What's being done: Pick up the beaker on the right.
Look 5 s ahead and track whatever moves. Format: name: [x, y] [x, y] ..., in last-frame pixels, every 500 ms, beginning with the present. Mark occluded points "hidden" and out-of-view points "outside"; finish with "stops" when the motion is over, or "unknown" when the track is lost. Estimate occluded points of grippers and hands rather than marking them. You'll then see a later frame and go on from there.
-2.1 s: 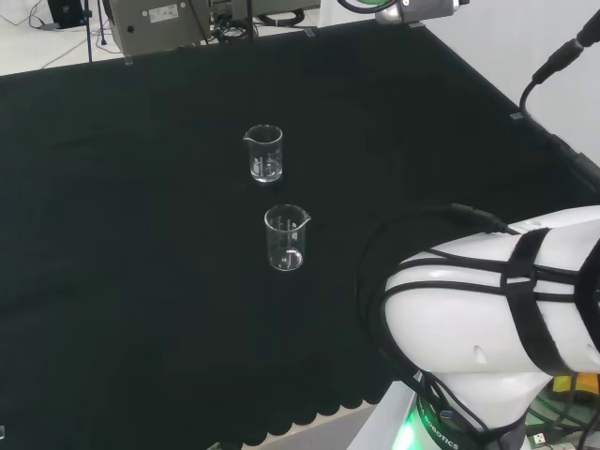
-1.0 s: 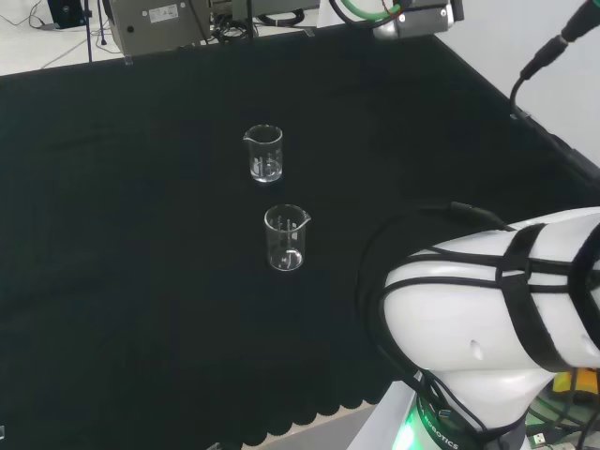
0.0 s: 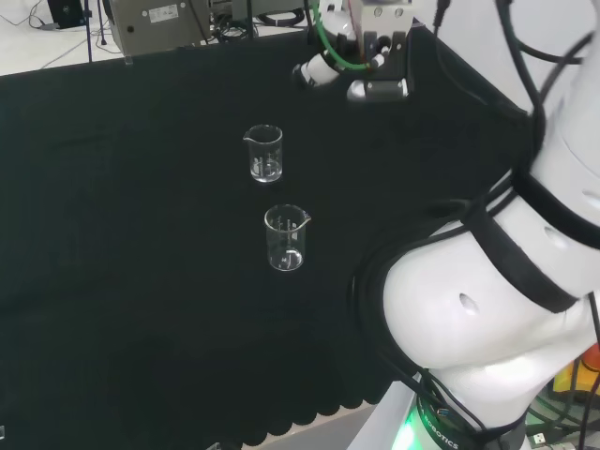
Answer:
robot's hand: [304, 56] [302, 92] [296, 107] [287, 112] [276, 131] [271, 136] [276, 136] [269, 140] [266, 145] [272, 140] [256, 142]

